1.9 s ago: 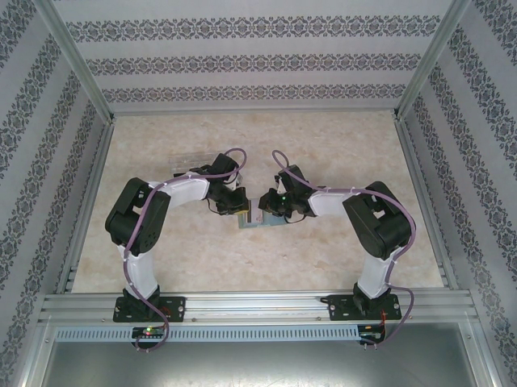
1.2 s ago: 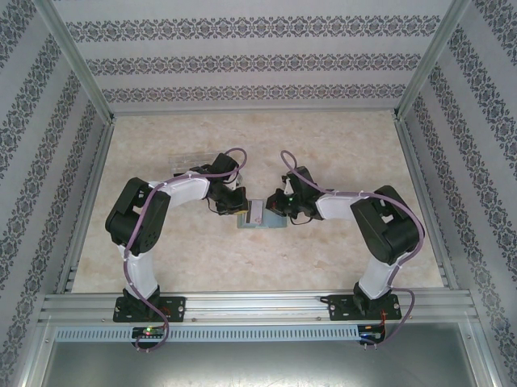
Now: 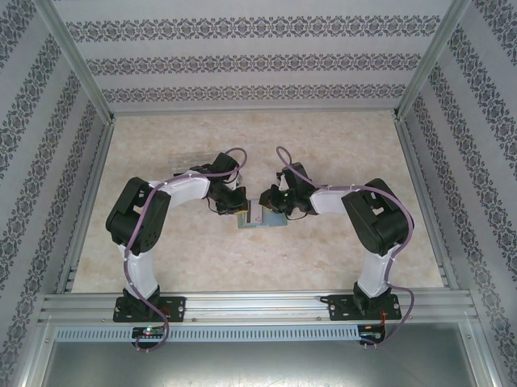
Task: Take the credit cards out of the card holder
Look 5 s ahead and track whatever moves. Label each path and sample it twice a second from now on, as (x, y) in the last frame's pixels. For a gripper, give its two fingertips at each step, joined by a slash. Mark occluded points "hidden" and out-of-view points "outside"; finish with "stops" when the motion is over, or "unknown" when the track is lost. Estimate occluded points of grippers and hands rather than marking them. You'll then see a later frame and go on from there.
pink card with black stripe: (254, 211) (259, 210) (272, 206) (268, 183) (263, 173) (263, 172) (253, 173) (228, 157) (223, 163) (218, 169) (216, 172)
robot's left gripper: (246, 211)/(246, 211) (244, 212)/(247, 211) (240, 210)/(249, 208) (247, 188)/(261, 177) (257, 177)/(262, 169) (259, 171)/(260, 170) (249, 172)/(249, 172) (228, 160)/(228, 160) (226, 174)/(226, 174) (218, 174)/(218, 174) (216, 171)/(216, 171)
robot's right gripper: (259, 203)/(262, 205) (267, 199)/(267, 199) (276, 195)/(276, 195) (277, 174)/(277, 174) (274, 164)/(274, 164) (273, 164)/(273, 164) (274, 168)/(283, 178) (288, 175)/(306, 184) (291, 176)/(310, 186) (289, 178)/(308, 188) (284, 178)/(304, 188)

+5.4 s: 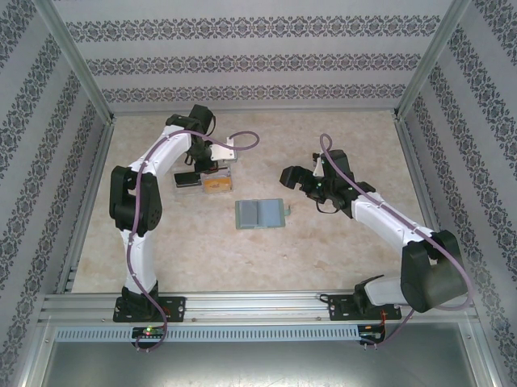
robot's left gripper: (215, 171)/(215, 171) (216, 168)/(217, 174) (215, 143)/(221, 153) (194, 156)/(213, 160) (190, 168)/(211, 165) (217, 191)/(230, 186) (243, 209)/(251, 207) (247, 214)/(255, 211) (259, 213)/(266, 209) (262, 210)/(274, 204) (220, 197)/(237, 189)
robot's right gripper: (283, 178)/(303, 189) (281, 178)/(301, 188) (259, 197)/(283, 200) (253, 217)/(272, 215) (257, 218)/(273, 216) (263, 216)/(273, 216) (264, 216)/(274, 216) (264, 216)/(274, 216) (271, 203)/(284, 205) (278, 203)/(293, 206) (255, 207)/(275, 208)

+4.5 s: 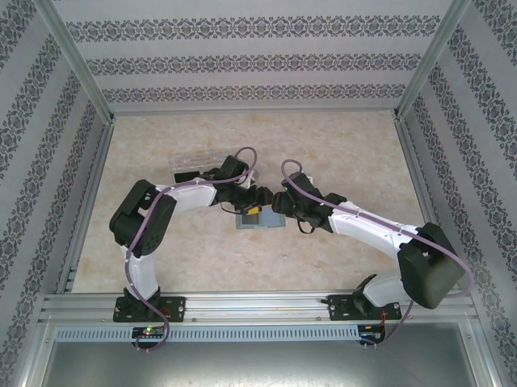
black VIP card: (250, 213) (250, 213) (250, 213) (253, 213) (253, 213) (254, 212) (258, 212) (265, 211) stops
robot's left gripper: (261, 209)/(273, 204) (220, 198)/(236, 190) (224, 205)/(237, 197) (238, 210)/(247, 205) (242, 215)/(250, 211) (243, 214)/(250, 211) (247, 214)/(253, 210) (261, 206)/(273, 201) (256, 203)/(269, 197) (250, 206)/(258, 202) (253, 209)/(259, 206)
robot's right gripper: (278, 203)/(293, 206) (255, 207)/(275, 208) (258, 215)/(275, 215) (261, 215)/(274, 215) (262, 215)/(274, 215) (262, 214)/(274, 214) (262, 214)/(277, 214) (280, 199)/(303, 204) (279, 202)/(293, 205) (274, 208)/(279, 208) (273, 210)/(277, 210)

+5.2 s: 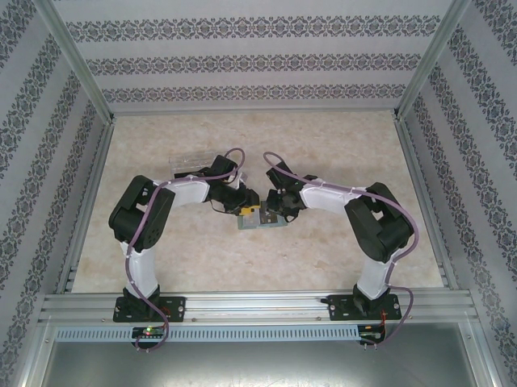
black VIP card: (269, 212) (268, 212) (268, 212) (266, 211) (265, 211) (258, 208) (250, 190) (251, 176) (254, 162) (251, 155) (234, 153)
robot's left gripper: (254, 210)/(260, 207) (255, 210)/(260, 207) (256, 209)/(261, 206) (258, 209)/(263, 206) (259, 208)/(261, 207) (253, 205)/(253, 205) (243, 186)/(244, 186) (248, 169)/(248, 168) (245, 161)/(246, 158) (246, 155)/(247, 152) (244, 153)/(244, 153)
robot's right gripper: (273, 210)/(276, 211) (273, 210)/(276, 211) (272, 210)/(275, 211) (270, 209)/(273, 211) (271, 210)/(274, 211) (272, 209)/(275, 210) (264, 184)/(279, 190) (255, 165)/(262, 171) (254, 161)/(255, 161) (252, 155)/(252, 155) (255, 155)/(259, 163)

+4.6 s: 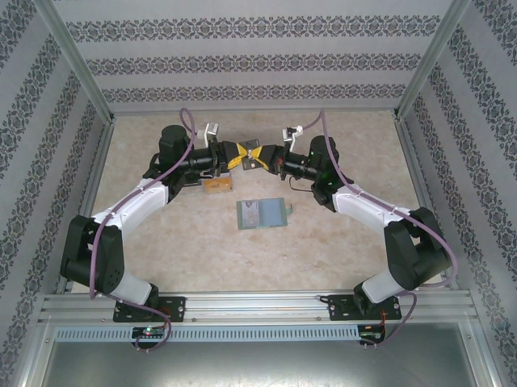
black VIP card: (250, 155) (228, 152) (209, 159) (193, 167) (187, 166) (187, 169) stops
robot's left gripper: (246, 155)/(247, 152) (237, 149)/(237, 149) (204, 158)/(204, 158) (197, 170)/(197, 170) (185, 167)/(185, 168) (188, 174)/(188, 174) (188, 175)/(188, 175) (185, 172)/(185, 172) (188, 174)/(188, 174) (189, 171)/(189, 171) (187, 170)/(187, 170)
robot's right gripper: (252, 154)/(252, 155) (260, 157)/(267, 167) (268, 170)/(287, 182) (271, 171)/(290, 183) (272, 172)/(291, 184) (267, 173)/(287, 185) (264, 174)/(285, 185) stops

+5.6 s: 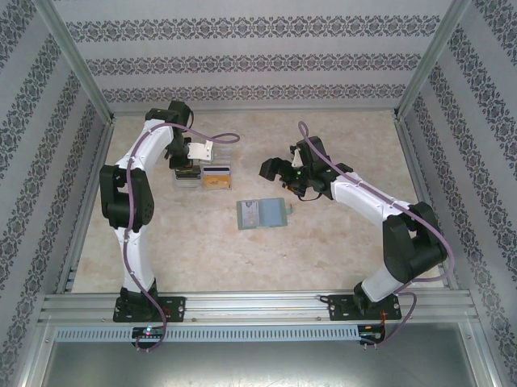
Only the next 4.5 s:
robot's left gripper: (189, 168)/(189, 168) (188, 169)/(188, 172) (190, 158)/(191, 165) (182, 149)/(192, 157) (182, 174)/(196, 171) (197, 196)/(210, 189) (223, 215)/(234, 211) (235, 206)/(238, 204) (235, 208)/(235, 208) (235, 209)/(235, 209)
robot's right gripper: (262, 174)/(283, 185) (263, 174)/(283, 185) (257, 179)/(280, 188) (248, 199)/(268, 203) (251, 214)/(264, 216) (247, 213)/(256, 215) (250, 209)/(257, 212) (253, 208)/(257, 210) (251, 207)/(254, 209) (251, 207)/(253, 208)

